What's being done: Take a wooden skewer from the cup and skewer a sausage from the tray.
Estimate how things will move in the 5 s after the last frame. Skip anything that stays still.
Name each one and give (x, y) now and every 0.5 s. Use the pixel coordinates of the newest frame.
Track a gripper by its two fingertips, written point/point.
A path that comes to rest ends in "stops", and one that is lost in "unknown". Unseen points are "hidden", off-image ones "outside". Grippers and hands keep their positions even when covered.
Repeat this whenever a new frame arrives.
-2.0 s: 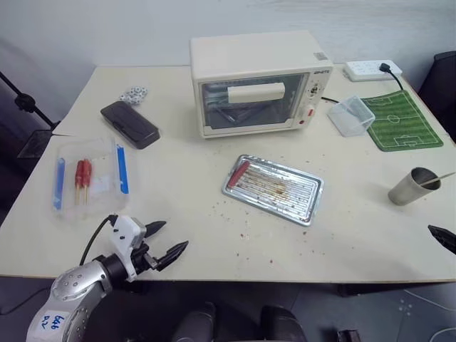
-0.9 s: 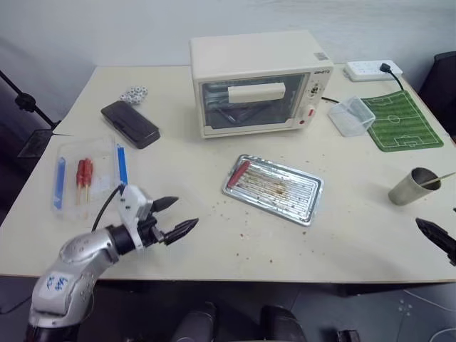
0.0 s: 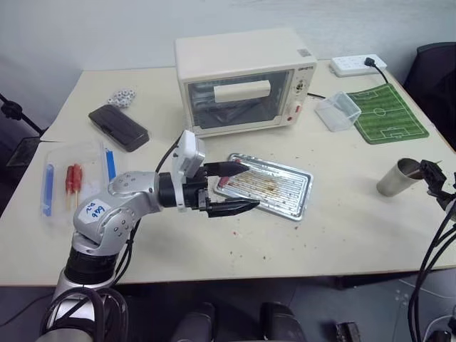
wooden skewer: (415, 172) (415, 172) (411, 170) (447, 115) (276, 117) (274, 98) (274, 103) (261, 101) (230, 98) (152, 120) (158, 120)
red sausage: (229, 173) (229, 173) (229, 173) (229, 173) (230, 172) (224, 172) (223, 172) (223, 172) (223, 172) (221, 171) (214, 170)
metal baking tray: (264, 186) (264, 186) (264, 186) (264, 186) (265, 185) (259, 185) (258, 184) (258, 184) (258, 184) (255, 182) (249, 181)
left gripper: (249, 168)/(260, 202) (251, 165)/(263, 199) (250, 162)/(262, 197) (252, 152)/(266, 185) (245, 126)/(270, 155) (250, 114)/(271, 133) (257, 113)/(269, 123) (249, 108)/(252, 112) (222, 104)/(224, 108) (149, 120)/(152, 124) (155, 121)/(157, 125)
right gripper: (421, 162)/(455, 172) (414, 160)/(435, 165) (420, 160)/(424, 157) outside (294, 88)/(298, 85) (288, 76)/(291, 73) (288, 82)/(291, 78) (288, 76)/(292, 82) (289, 60)/(296, 93) (227, 148)/(249, 154) (209, 162)/(229, 168)

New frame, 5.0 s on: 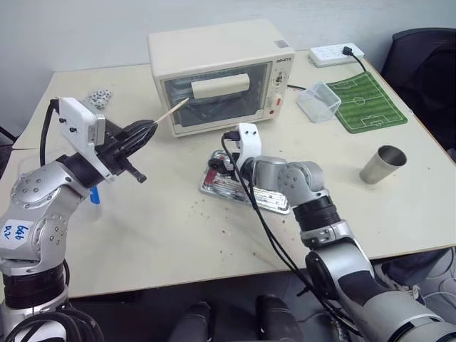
wooden skewer: (158, 120) (160, 118) (162, 114) (164, 116) (165, 114) (166, 115) (176, 127) (203, 169) (221, 186) (223, 194) (223, 192)
red sausage: (214, 170) (214, 171) (211, 173) (209, 174) (209, 176) (210, 176) (224, 176) (276, 190) (279, 197) stops
metal baking tray: (249, 181) (248, 181) (245, 179) (241, 165) (240, 165) (240, 165) (242, 165) (245, 165) (250, 165) stops
left gripper: (155, 121)/(157, 125) (156, 118)/(160, 122) (157, 115)/(161, 119) (161, 116)/(164, 119) (162, 114)/(165, 118) (162, 115)/(165, 118) (171, 127)/(174, 131) (197, 168)/(198, 172) (210, 182)/(210, 188) (212, 189)/(212, 194) (213, 187)/(213, 193)
right gripper: (209, 162)/(229, 168) (200, 168)/(221, 167) (205, 173)/(219, 172) (207, 177)/(216, 174) (207, 181)/(216, 177) (208, 182)/(217, 177) (226, 184)/(233, 178) (282, 196)/(285, 187) (287, 205)/(290, 194) (291, 203)/(294, 191) (288, 205)/(291, 193)

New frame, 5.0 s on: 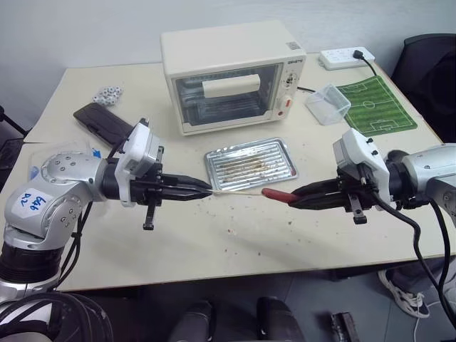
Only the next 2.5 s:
wooden skewer: (223, 192) (228, 192) (228, 189) (178, 161) (114, 163) (90, 182)
red sausage: (281, 197) (278, 200) (265, 192) (210, 148) (131, 141) (94, 166)
left gripper: (212, 187)/(212, 193) (218, 188)/(217, 193) (218, 185)/(218, 191) (168, 166)/(170, 170) (103, 162)/(106, 166) (75, 172)/(79, 175)
right gripper: (288, 204)/(291, 193) (285, 208)/(288, 197) (281, 199)/(285, 185) (292, 147)/(301, 122) (284, 151)/(293, 118) (274, 166)/(277, 129)

